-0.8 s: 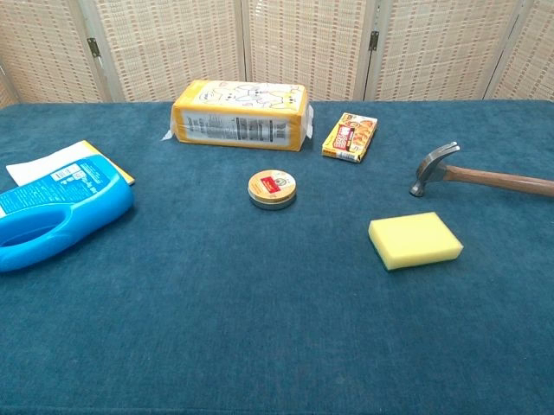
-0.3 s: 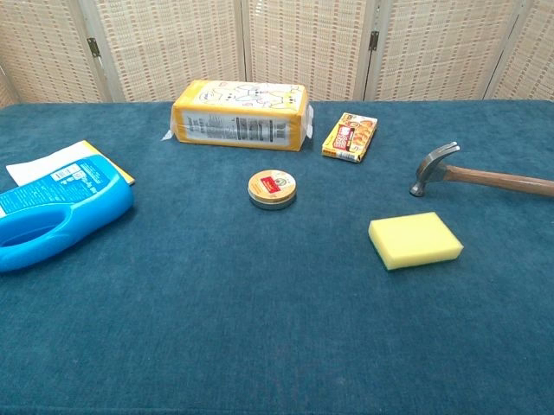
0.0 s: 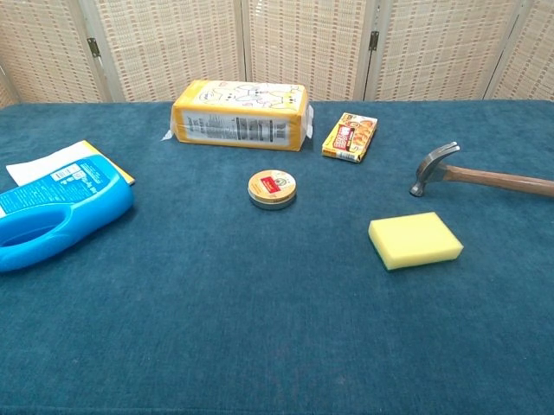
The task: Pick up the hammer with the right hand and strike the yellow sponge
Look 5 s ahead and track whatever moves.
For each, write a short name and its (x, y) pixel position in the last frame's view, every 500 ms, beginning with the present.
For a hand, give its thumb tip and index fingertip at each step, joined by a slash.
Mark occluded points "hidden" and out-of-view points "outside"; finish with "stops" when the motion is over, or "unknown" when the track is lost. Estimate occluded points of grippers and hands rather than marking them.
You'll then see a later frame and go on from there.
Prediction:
claw hammer with wooden handle: (478, 176) (478, 176) (478, 176) (478, 176) (478, 176) (478, 176) (478, 176) (478, 176) (478, 170) (475, 153) (464, 150)
right robot hand: outside (552, 156)/(516, 109) (521, 166)/(491, 126) (482, 171)/(458, 141) (467, 180)/(447, 160) (462, 183)/(447, 173) (461, 184)/(449, 182) (462, 184)/(452, 184) (464, 178)/(453, 181) (467, 161)/(453, 166) (463, 159)/(446, 165)

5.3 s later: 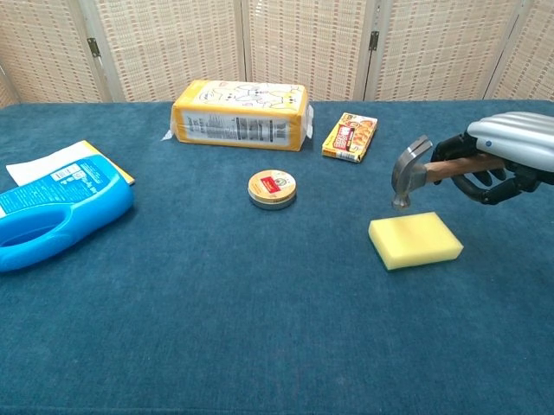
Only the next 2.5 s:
claw hammer with wooden handle: (454, 167) (455, 202) (452, 166) (450, 178) (414, 168) (416, 190)
right robot hand: (454, 176)/(436, 182) (456, 211)/(439, 217) (452, 175)/(436, 182) (450, 186)/(435, 193) (413, 177)/(400, 182) (417, 174)/(393, 133)

